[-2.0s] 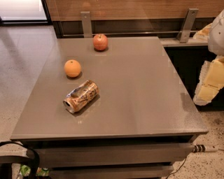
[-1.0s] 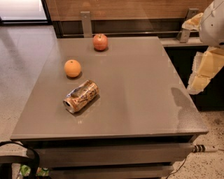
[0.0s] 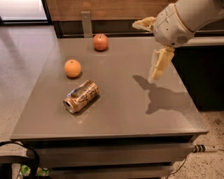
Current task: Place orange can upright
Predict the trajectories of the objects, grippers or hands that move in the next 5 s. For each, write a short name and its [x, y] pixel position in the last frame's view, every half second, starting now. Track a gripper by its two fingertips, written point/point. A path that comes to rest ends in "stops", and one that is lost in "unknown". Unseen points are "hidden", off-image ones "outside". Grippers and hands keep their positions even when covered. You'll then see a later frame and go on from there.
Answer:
robot gripper: [133, 25]/[151, 81] [113, 27]/[137, 83] [96, 25]/[126, 82] [84, 28]/[117, 84] [77, 39]/[112, 90] [73, 48]/[110, 94] [71, 53]/[112, 95] [69, 53]/[110, 94] [61, 52]/[104, 93] [55, 56]/[98, 96] [50, 64]/[93, 101]

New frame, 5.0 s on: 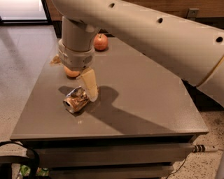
orange soda can: [81, 96] [81, 96] [81, 96] [81, 96] [81, 96] [81, 96] [81, 96] [83, 93] [89, 86] [96, 78] [103, 74]
robot gripper: [50, 64]/[93, 101] [51, 71]/[93, 106] [55, 78]/[95, 111] [59, 85]/[93, 114] [65, 93]/[86, 113] [68, 95]/[82, 111] [68, 95]/[82, 111] [71, 92]/[84, 107] [76, 84]/[89, 100] [82, 74]/[96, 90] [89, 68]/[101, 88]

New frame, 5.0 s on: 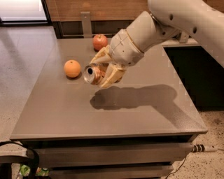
orange soda can: [103, 74] [111, 78] [116, 83] [116, 82] [116, 81] [116, 81] [115, 83] [107, 84] [100, 86] [94, 89] [86, 89]
robot gripper: [89, 68]/[101, 88] [99, 69]/[106, 91] [106, 72]/[109, 94] [107, 70]/[107, 93] [107, 69]/[106, 91] [109, 68]/[105, 90] [111, 68]/[104, 90] [103, 69]/[96, 91] [96, 72]/[89, 93] [90, 75]/[82, 95] [83, 75]/[74, 94]

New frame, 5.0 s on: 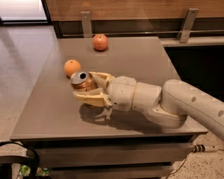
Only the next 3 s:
orange soda can: [86, 89] [85, 91] [84, 93] [87, 95] [88, 95] stops
robot gripper: [83, 75]/[74, 94] [81, 77]/[72, 96] [81, 79]/[72, 97] [85, 81]/[74, 98] [86, 82]/[76, 98] stops

